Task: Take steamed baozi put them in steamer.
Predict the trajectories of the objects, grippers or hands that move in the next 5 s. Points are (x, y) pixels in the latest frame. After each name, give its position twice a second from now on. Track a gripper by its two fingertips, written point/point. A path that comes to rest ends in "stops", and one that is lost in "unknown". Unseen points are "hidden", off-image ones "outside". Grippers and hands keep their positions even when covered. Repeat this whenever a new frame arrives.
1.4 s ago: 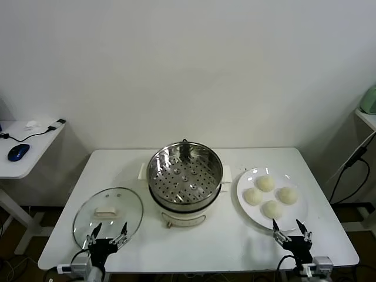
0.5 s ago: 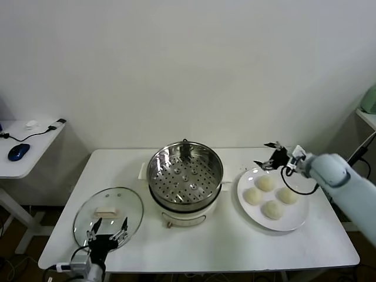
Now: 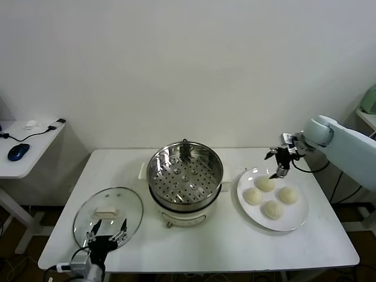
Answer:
white baozi: (266, 183) (265, 183) (265, 183) (261, 170) (227, 150) (194, 154) (189, 163) (186, 162) stops
robot's right gripper: (271, 168)/(276, 186) (266, 174)/(270, 191) (265, 176)/(268, 191) (257, 156)/(261, 170) (201, 138)/(215, 151) (184, 159)/(202, 164) (179, 161)/(195, 166) (177, 154)/(197, 161) (238, 141)/(254, 157) (258, 174)/(265, 194) (254, 185)/(257, 204)

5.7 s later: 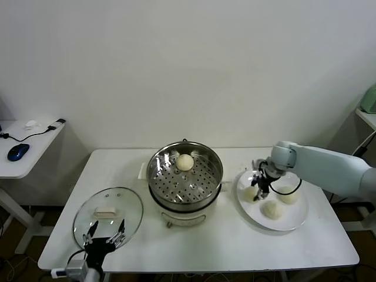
white baozi: (252, 194) (234, 149) (184, 161) (167, 176) stops
white baozi: (273, 210) (273, 210) (273, 210) (273, 210) (273, 210) (273, 210) (272, 208) (271, 204) (270, 200) (238, 158) (194, 173)
robot's left gripper: (97, 219)/(122, 217) (99, 216)/(125, 215) (100, 214)/(126, 213) (101, 215)/(127, 214) (101, 215)/(127, 213) (102, 213)/(128, 212) (100, 214)/(127, 213) (99, 217)/(125, 215) (100, 216)/(126, 215) (102, 213)/(128, 212) (99, 213)/(126, 212)
robot's right gripper: (252, 178)/(255, 192) (214, 140)/(217, 156) (173, 163)/(176, 178) (167, 170)/(168, 185) (173, 158)/(177, 179) (250, 153)/(258, 173) (276, 189)/(283, 210) (274, 200)/(279, 220) (270, 192)/(274, 207) (226, 142)/(237, 156) (185, 176)/(202, 182)

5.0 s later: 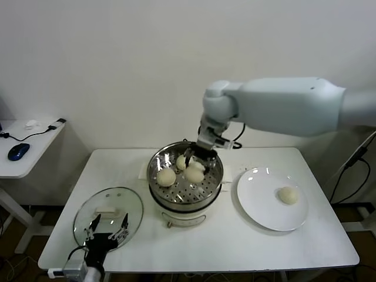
white baozi: (194, 173) (185, 190) (183, 193) stops
white baozi: (288, 195) (288, 195) (288, 195) (288, 195) (288, 195) (288, 195) (286, 192) (271, 172) (222, 147) (205, 172) (204, 179)
robot's right gripper: (185, 176)/(202, 182) (174, 193)/(193, 196) (182, 176)/(205, 182) (262, 144)/(280, 160) (294, 175)/(304, 195) (291, 186)/(297, 205) (287, 188)/(291, 203) (271, 155)/(275, 170) (214, 143)/(217, 160) (207, 168)/(210, 184) (205, 168)/(208, 188)

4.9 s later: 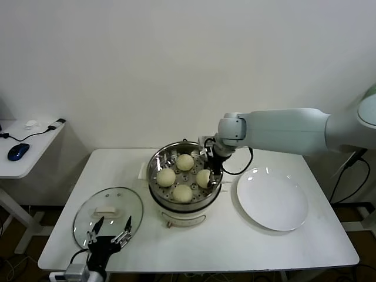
glass lid with white handle: (108, 220) (108, 220) (108, 220) (108, 220) (108, 220) (108, 220) (108, 220) (108, 220) (108, 217) (110, 201) (111, 185)
robot's left gripper: (103, 215)/(129, 214) (101, 213)/(128, 212) (103, 209)/(130, 209) (101, 198)/(128, 200) (88, 197)/(116, 202) (89, 203)/(106, 213) (96, 207)/(106, 218) (98, 199)/(105, 210) (101, 203)/(104, 208) (98, 200)/(99, 201) (76, 174)/(77, 175)
robot's right gripper: (206, 170)/(209, 188) (201, 152)/(204, 172) (226, 101)/(216, 119) (257, 111)/(238, 122) (294, 176)/(272, 177) (298, 203)/(275, 203) (294, 213)/(271, 213) (297, 217)/(273, 217) (295, 217)/(272, 217) (296, 216)/(272, 216) (298, 214)/(274, 214)

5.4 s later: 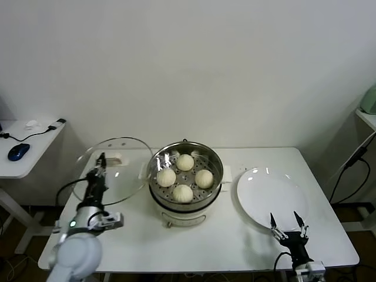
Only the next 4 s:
glass lid with white handle: (112, 172) (145, 170) (177, 168) (184, 170) stops
robot's left gripper: (99, 153)/(100, 154) (147, 146)/(148, 147) (173, 148)/(173, 150) (179, 153)/(179, 154) (179, 154)/(180, 156) (180, 151)/(182, 163) (161, 142)/(175, 159) (100, 161)/(128, 167) (96, 194)/(122, 195)
robot's right gripper: (292, 213)/(268, 214) (290, 215)/(266, 217) (292, 217)/(269, 218) (294, 215)/(271, 216) (294, 214)/(270, 215) (292, 213)/(268, 215) (287, 208)/(264, 211) (288, 203)/(264, 206) (286, 204)/(262, 206)

